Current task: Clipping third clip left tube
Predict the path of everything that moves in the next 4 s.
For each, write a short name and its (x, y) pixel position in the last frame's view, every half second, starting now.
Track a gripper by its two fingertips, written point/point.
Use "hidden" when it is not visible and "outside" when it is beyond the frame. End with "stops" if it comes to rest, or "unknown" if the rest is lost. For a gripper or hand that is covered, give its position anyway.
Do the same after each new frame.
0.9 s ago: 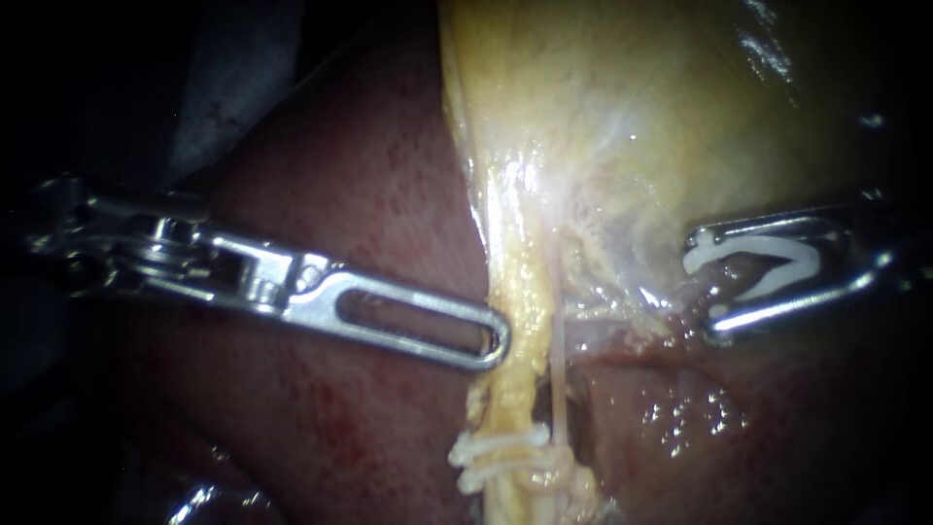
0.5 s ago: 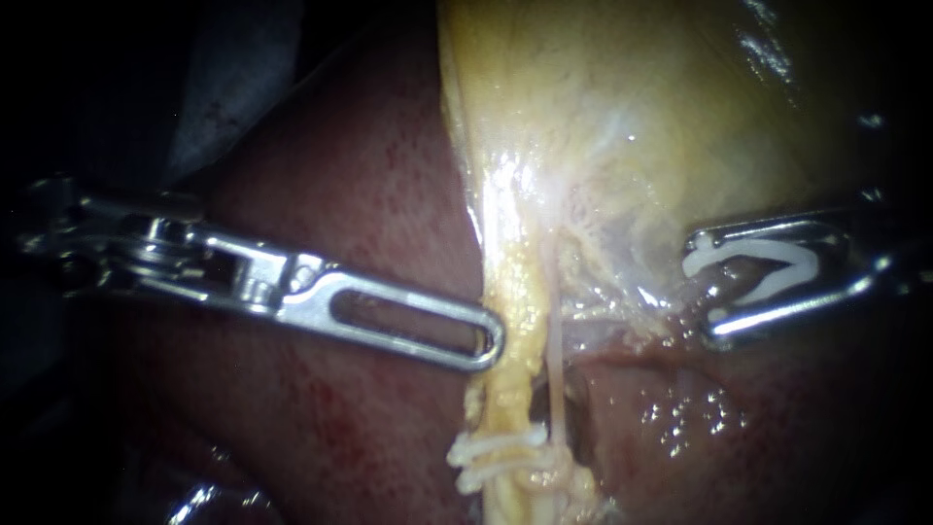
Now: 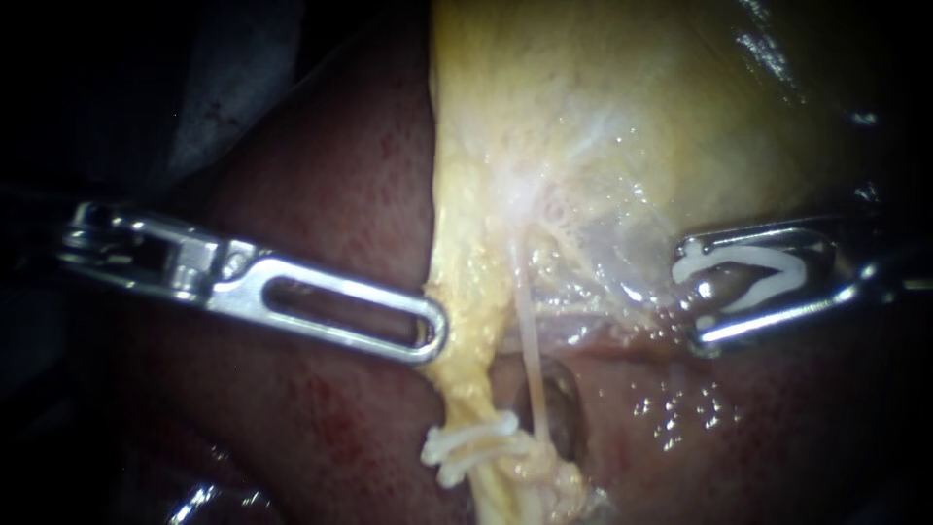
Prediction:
white surgical clip: (745, 281) (688, 311) (590, 360) (514, 393) (471, 401) (451, 397) (453, 388) (445, 391) (445, 394)
right gripper: (681, 249)/(697, 344) (625, 277)/(639, 375) (540, 329)/(535, 423) (481, 361)/(452, 454) (444, 368)/(413, 460) (407, 370)/(400, 452) (403, 365)/(395, 427) (394, 377)/(389, 413) (391, 385)/(388, 411)

